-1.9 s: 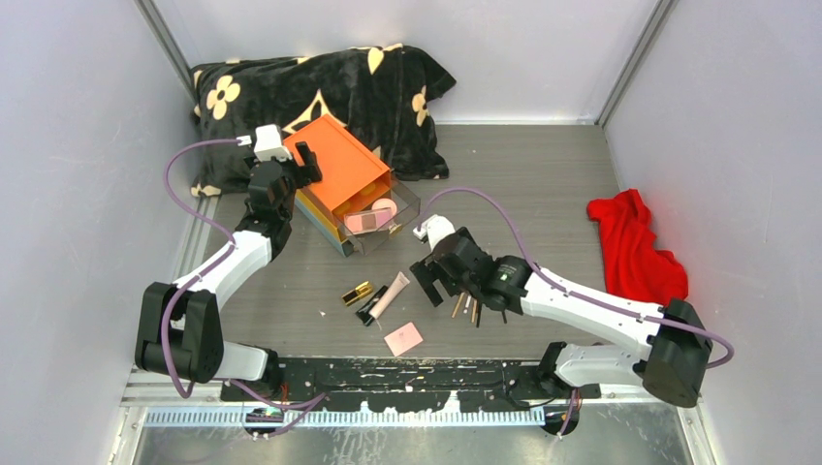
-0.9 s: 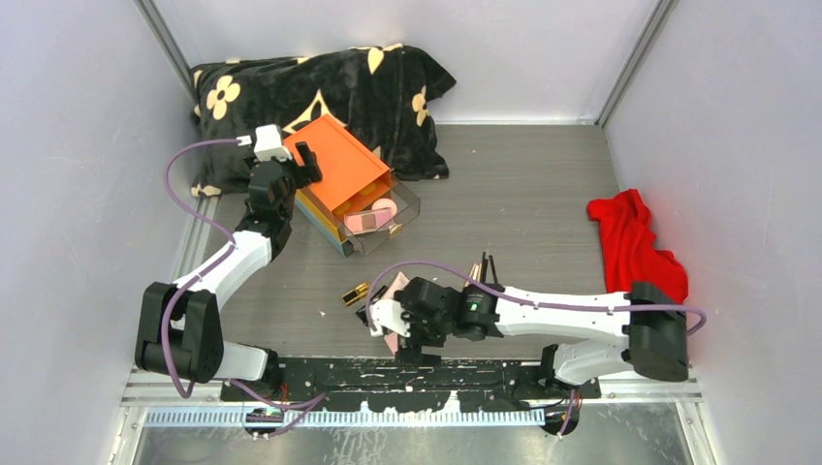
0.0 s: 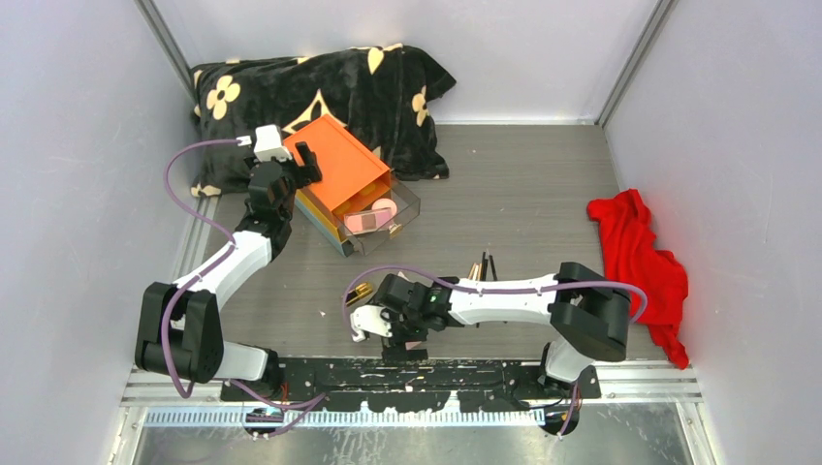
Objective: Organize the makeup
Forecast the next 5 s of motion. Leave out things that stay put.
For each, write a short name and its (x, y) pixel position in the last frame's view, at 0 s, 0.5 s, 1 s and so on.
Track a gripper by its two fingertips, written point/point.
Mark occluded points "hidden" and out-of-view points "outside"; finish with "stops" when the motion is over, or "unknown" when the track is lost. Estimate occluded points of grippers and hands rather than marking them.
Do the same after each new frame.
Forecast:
square pink compact: (403, 339) (403, 339) hidden hidden hidden (374, 211) hidden (381, 202) (383, 196) (383, 193) (379, 190)
robot's right gripper: (407, 355)/(400, 317) (407, 354)/(401, 319) (398, 341)/(397, 320) (402, 334)/(404, 313) (375, 261)/(383, 237) (357, 206)/(369, 185) (370, 202)/(383, 180) (367, 207)/(386, 176) (399, 189)/(405, 183) (413, 233)/(413, 233) (395, 234)/(395, 234)

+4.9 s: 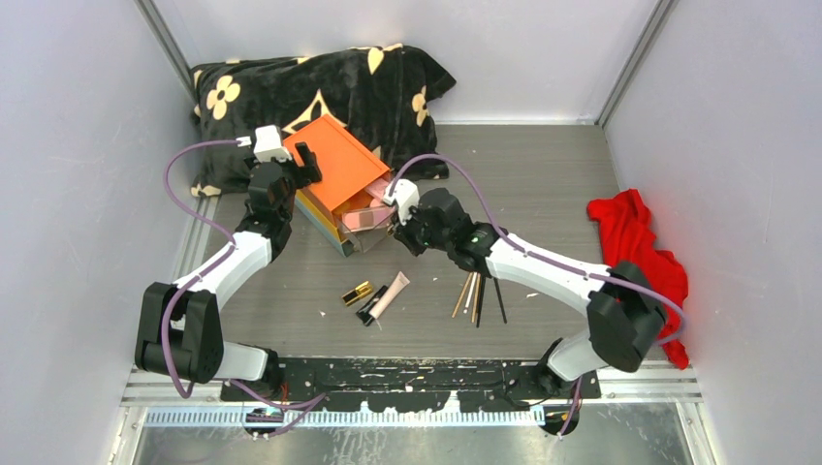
clear drawer with gold handle: (372, 212) (350, 192) (343, 185) stops
clear drawer with gold handle: hidden (347, 203) (347, 203) (347, 203) (347, 203) (347, 203) (347, 203) (347, 203) (347, 203) (358, 213) (373, 226)
robot's right gripper: (396, 234)/(396, 234) (371, 211)/(371, 210) (366, 206)/(368, 204) (384, 234)/(412, 210) (381, 238)/(409, 216) (358, 228)/(382, 206) (356, 231)/(379, 209) (359, 225)/(378, 210) (361, 223)/(373, 214) (372, 232)/(383, 222) (387, 247)/(399, 237)

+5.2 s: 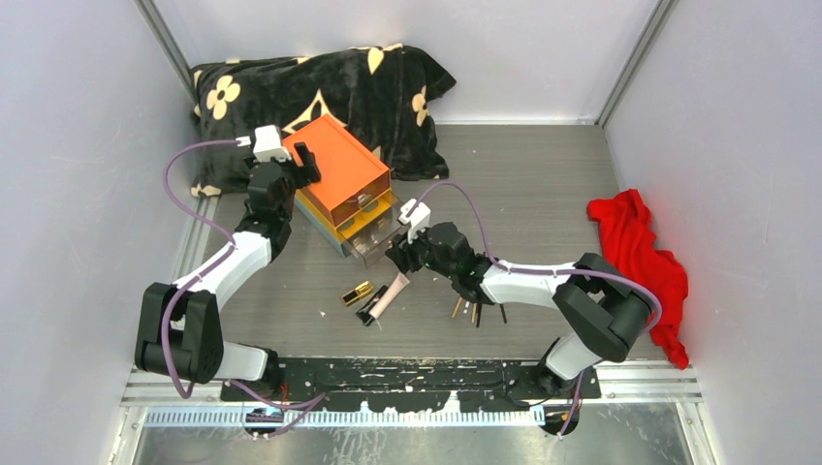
robot's right gripper: (389, 249)/(401, 239) (391, 252)/(407, 239) (391, 251)/(413, 232) (396, 241)/(426, 218) (421, 229)/(457, 214) (417, 254)/(449, 244) (381, 281)/(415, 277) (388, 285)/(419, 290) (382, 288)/(413, 294) (394, 296)/(403, 296) (402, 300)/(413, 301)

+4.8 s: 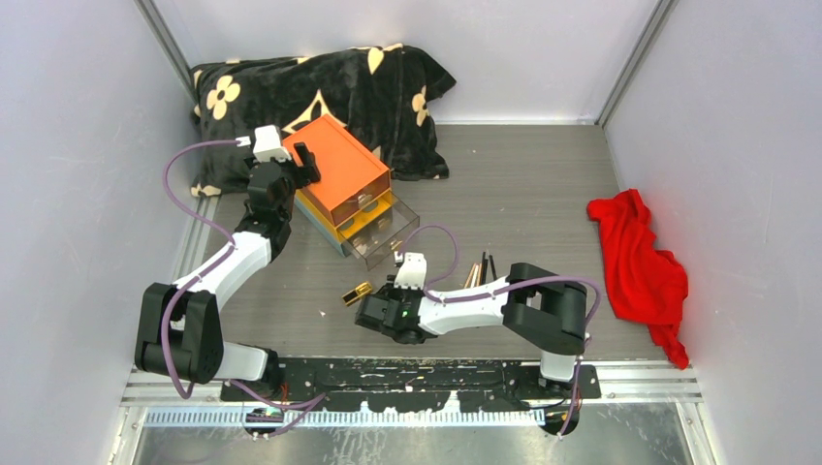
robot's right gripper: (396, 297)/(410, 298) (414, 301)/(421, 302) (407, 267)/(414, 265) (392, 225)/(400, 224) (369, 214)/(376, 213) (373, 228)/(379, 229) (368, 217)/(376, 219) (362, 212)/(376, 216) (367, 234)/(381, 232) (362, 300)/(371, 283) (362, 312)/(364, 290)

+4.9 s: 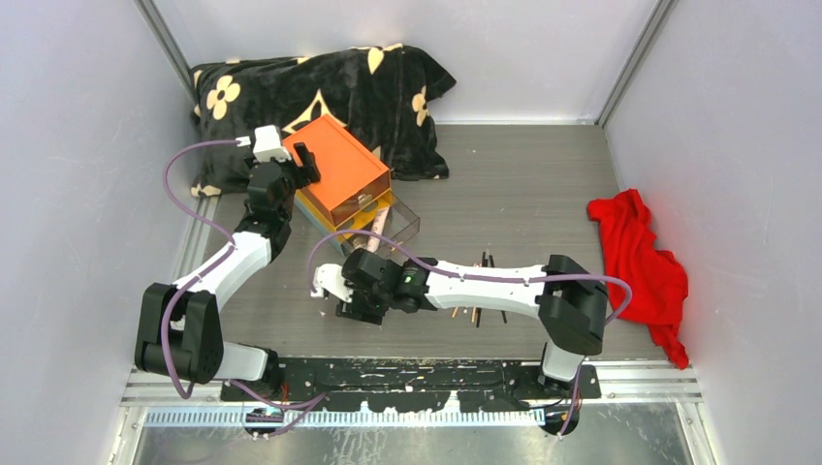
robot's right gripper: (362, 312)/(365, 289) (356, 300)/(358, 279) (355, 305)/(355, 285) (354, 304)/(354, 295) (350, 304)/(351, 294) (345, 252)/(348, 242) (363, 209)/(369, 201) (367, 213)/(373, 205) (381, 232)/(395, 215) (384, 214)/(402, 194) (376, 269)/(390, 244)

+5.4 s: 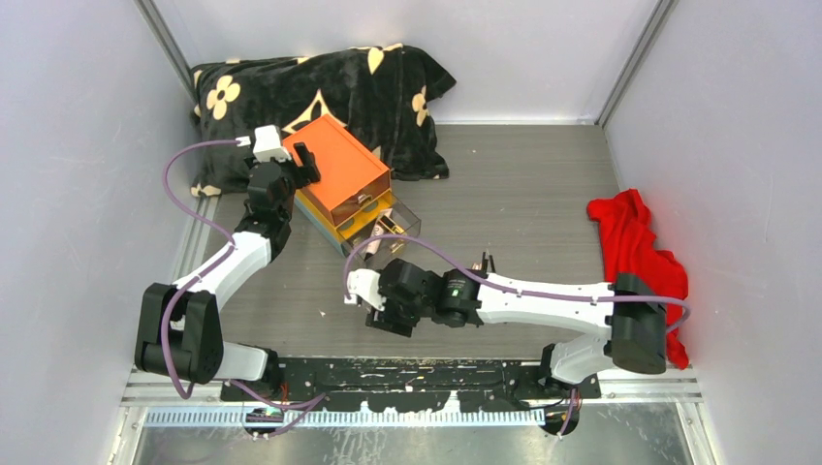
slim black tube: hidden hidden hidden hidden (378, 292) (360, 230) (364, 220) (375, 225) (381, 229) stops
robot's right gripper: (388, 322)/(393, 295) (387, 317)/(389, 291) (385, 321)/(385, 297) (385, 317)/(385, 299) (386, 312)/(387, 307) (361, 241)/(363, 236) (373, 231)/(375, 227) (372, 242)/(381, 225) (393, 213)/(401, 202) (415, 250)/(415, 250) (401, 253)/(401, 253)

